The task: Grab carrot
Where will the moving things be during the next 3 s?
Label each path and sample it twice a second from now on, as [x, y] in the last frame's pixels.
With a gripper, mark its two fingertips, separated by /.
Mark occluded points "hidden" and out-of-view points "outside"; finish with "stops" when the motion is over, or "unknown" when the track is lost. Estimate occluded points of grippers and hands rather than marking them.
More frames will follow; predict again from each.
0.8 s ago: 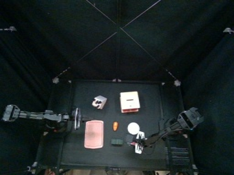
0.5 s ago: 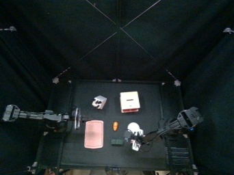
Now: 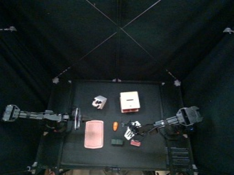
robot's right gripper: [124, 134]/[128, 128] [116, 125]/[123, 122] [114, 126]/[121, 123] [111, 125]/[118, 123] stops

